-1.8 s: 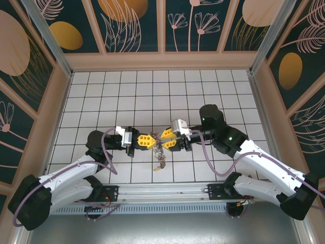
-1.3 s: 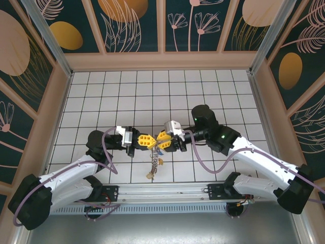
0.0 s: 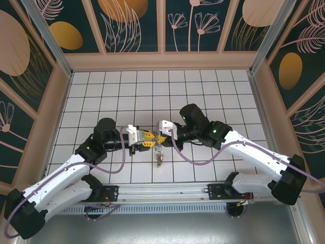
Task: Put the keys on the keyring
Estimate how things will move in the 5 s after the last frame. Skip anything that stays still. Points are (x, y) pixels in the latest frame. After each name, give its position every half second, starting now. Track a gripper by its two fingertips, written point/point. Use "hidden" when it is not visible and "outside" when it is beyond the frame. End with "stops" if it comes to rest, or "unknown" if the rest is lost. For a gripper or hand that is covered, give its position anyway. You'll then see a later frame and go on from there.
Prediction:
metal keyring disc with tagged keys: (158, 148) (157, 152) (159, 155) (159, 155) (159, 155) (157, 156) (156, 156) (156, 156) (161, 155) (159, 155) (154, 163)
robot's left gripper: (155, 138)/(155, 143) (155, 140)/(155, 143) (156, 141)/(156, 142) (156, 143)/(156, 143) (156, 143)/(156, 143) (156, 144)/(156, 145) (156, 142)/(156, 143) (156, 143)/(156, 144) (156, 144)/(156, 144) (157, 141)/(157, 142) (157, 140)/(157, 143)

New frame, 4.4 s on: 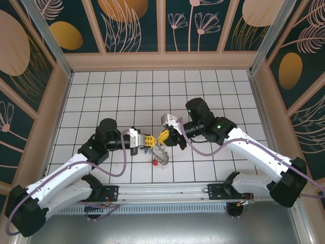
metal keyring disc with tagged keys: (160, 154) (155, 161) (150, 167) stops
robot's left gripper: (156, 142)/(156, 142) (157, 139)/(157, 142) (148, 130)/(151, 137) (116, 120)/(129, 121) (109, 127)/(122, 123) (107, 127)/(120, 123) stops
robot's right gripper: (159, 141)/(159, 141) (156, 140)/(156, 140) (161, 139)/(162, 133) (152, 162)/(152, 155) (146, 174)/(145, 167) (144, 168)/(143, 161) (142, 167)/(141, 160) (141, 164)/(140, 160) (141, 163)/(141, 161) (142, 162)/(142, 161) (142, 159)/(142, 158)

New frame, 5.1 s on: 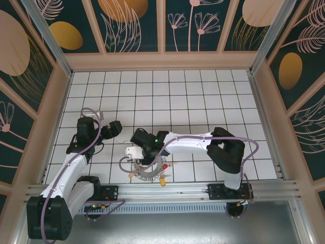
metal keyring disc with tagged keys: (149, 165) (149, 165) (149, 165) (149, 165) (149, 165) (148, 165) (147, 166) (147, 153) (148, 133) (148, 112) (170, 125)
robot's right gripper: (142, 159)/(142, 158) (143, 161)/(143, 160) (144, 165)/(144, 161) (143, 164)/(143, 158) (144, 165)/(144, 160) (144, 163)/(144, 161) (143, 162)/(143, 161) (144, 163)/(144, 163) (144, 145)/(144, 145) (157, 108)/(157, 108) (153, 99)/(153, 99)

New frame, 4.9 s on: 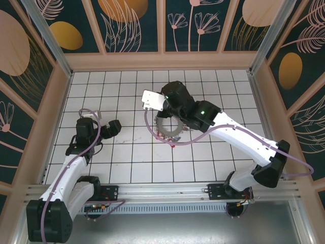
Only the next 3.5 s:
robot's left gripper: (103, 127)/(118, 123) (103, 127)/(118, 123) (98, 118)/(115, 118) (92, 122)/(111, 121) (90, 118)/(108, 117) (91, 114)/(109, 113) (87, 111)/(105, 109) (87, 111)/(105, 109)
robot's right gripper: (156, 97)/(156, 97) (157, 101)/(161, 94) (196, 95)/(217, 88) (219, 118)/(239, 119) (218, 117)/(236, 118) (219, 115)/(236, 117) (220, 108)/(237, 111) (220, 109)/(237, 111)

